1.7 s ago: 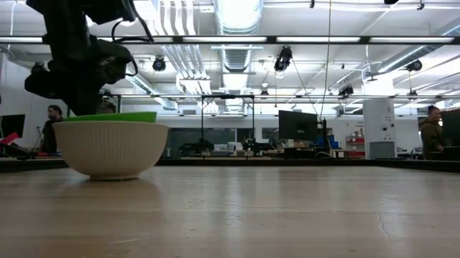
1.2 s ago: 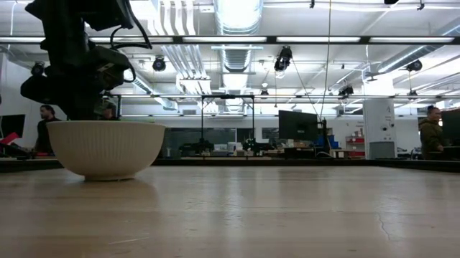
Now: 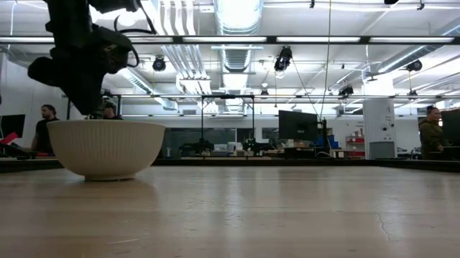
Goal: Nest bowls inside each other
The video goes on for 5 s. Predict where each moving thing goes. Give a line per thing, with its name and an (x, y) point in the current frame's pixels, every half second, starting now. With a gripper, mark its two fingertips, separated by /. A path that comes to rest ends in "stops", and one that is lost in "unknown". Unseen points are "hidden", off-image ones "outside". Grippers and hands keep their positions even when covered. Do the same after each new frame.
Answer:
black robot gripper: (84, 114)/(97, 110) (59, 99)/(70, 96) (34, 85)/(42, 82) (9, 70)/(15, 67) outside outside outside outside outside outside outside

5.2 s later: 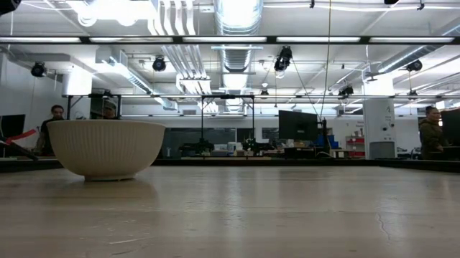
green plastic bowl: hidden hidden hidden hidden hidden hidden hidden (0, 47) (28, 35) (81, 43) (106, 64)
black robot gripper: outside outside outside outside outside outside outside outside (17, 44)/(24, 42) (63, 51)/(70, 50) (85, 68)/(91, 66)

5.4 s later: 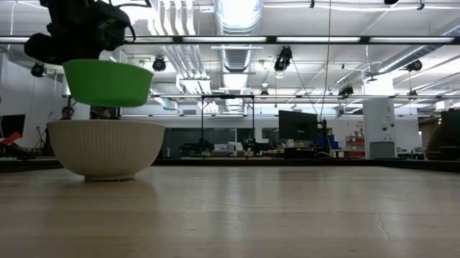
green plastic bowl: (109, 82) (110, 106) (111, 118) (109, 128) (109, 130) (107, 135) hidden hidden hidden hidden hidden
black robot gripper: (86, 84)/(92, 82) (88, 105)/(94, 104) (90, 117)/(96, 115) (88, 128)/(94, 127) (87, 130)/(95, 129) (88, 125)/(100, 124) (94, 118)/(108, 113) (103, 111)/(116, 101) (140, 83)/(150, 73) (169, 43)/(176, 35) outside

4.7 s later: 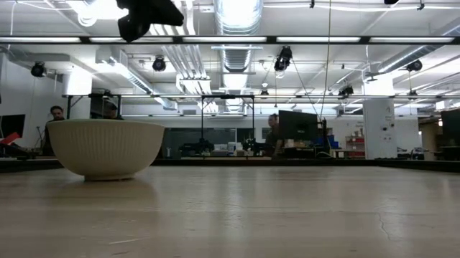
black robot gripper: (177, 25)/(182, 18) outside outside outside (88, 1)/(99, 0) (90, 14)/(101, 11) (93, 33)/(104, 29) (96, 47)/(106, 45) (99, 59)/(109, 58) (100, 61)/(110, 60) (101, 62)/(111, 61)

